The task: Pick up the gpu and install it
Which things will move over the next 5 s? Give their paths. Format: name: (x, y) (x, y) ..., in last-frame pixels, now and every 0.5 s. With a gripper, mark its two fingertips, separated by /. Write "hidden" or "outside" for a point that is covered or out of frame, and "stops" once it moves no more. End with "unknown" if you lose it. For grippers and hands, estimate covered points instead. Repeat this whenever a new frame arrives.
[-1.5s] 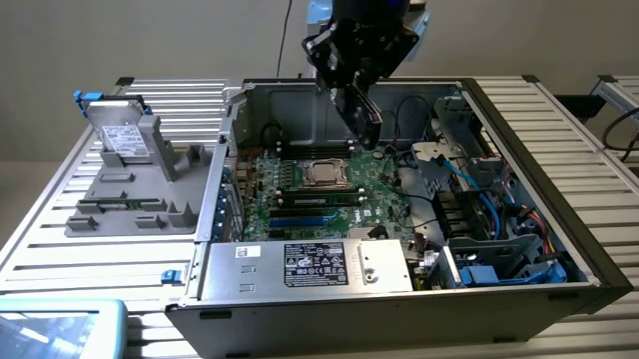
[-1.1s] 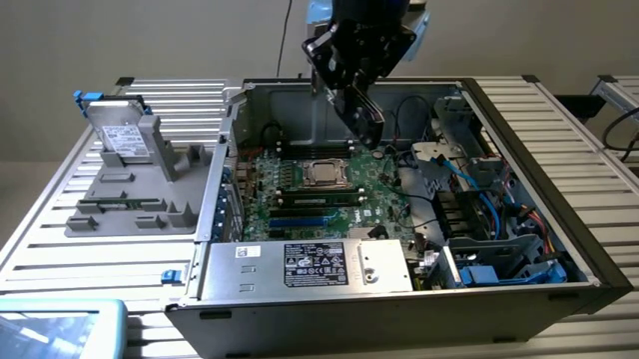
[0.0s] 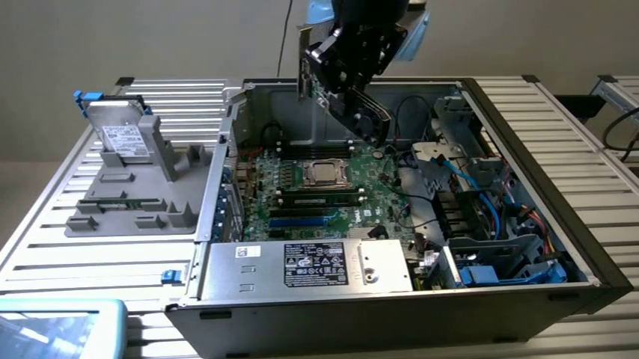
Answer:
graphics card: (346, 106) (345, 107) (342, 107) (340, 109) (338, 110) (336, 112) (336, 114) (336, 116) (337, 118) stops
gripper: (350, 103)/(339, 108) (348, 104)/(338, 109) (346, 106)/(337, 112) (345, 107)/(337, 114) (344, 109)/(337, 116) (342, 111)/(337, 118) (341, 113)/(337, 121) (341, 114)/(338, 123) (343, 116)/(341, 125) (345, 118)/(344, 127) (344, 120)/(345, 129)

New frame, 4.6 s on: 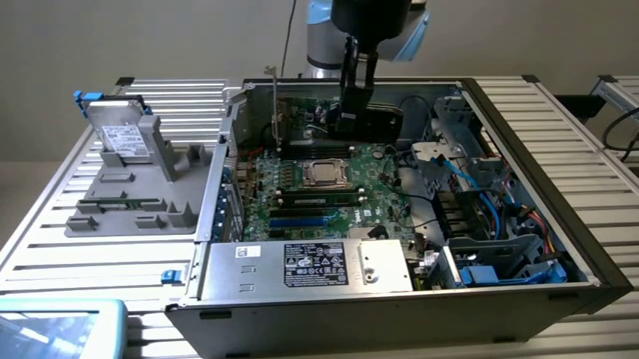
graphics card: (337, 120) (337, 121) (337, 123) (337, 124) (334, 125) (329, 129) (321, 135) (320, 140) (319, 145) (318, 150) (316, 155)
gripper: (344, 119)/(344, 127) (344, 121)/(345, 130) (344, 122)/(345, 131) (344, 122)/(345, 131) (342, 122)/(343, 131) (333, 127)/(334, 135) (327, 132)/(328, 141) (326, 137)/(327, 146) (325, 142)/(326, 151) (324, 147)/(325, 156) (323, 152)/(323, 161)

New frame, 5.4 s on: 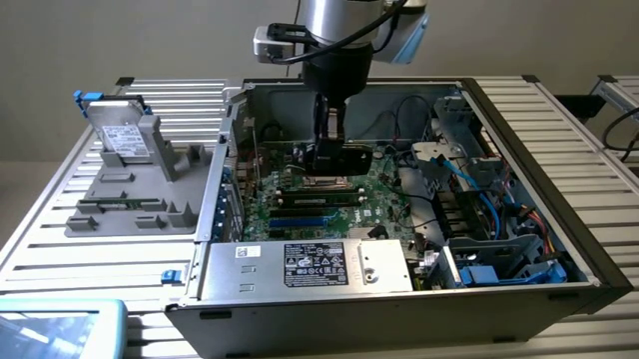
graphics card: (313, 160) (309, 162) (306, 165) (305, 169) (304, 173) (303, 177) (302, 183) (301, 189) (300, 195) (299, 200) (297, 203)
gripper: (320, 156)/(321, 165) (316, 159)/(316, 168) (312, 163)/(312, 172) (312, 165)/(312, 174) (311, 169)/(311, 178) (310, 174)/(310, 183) (309, 181)/(309, 190) (309, 187)/(309, 196) (307, 192)/(308, 202) (306, 197)/(306, 206) (304, 200)/(304, 210)

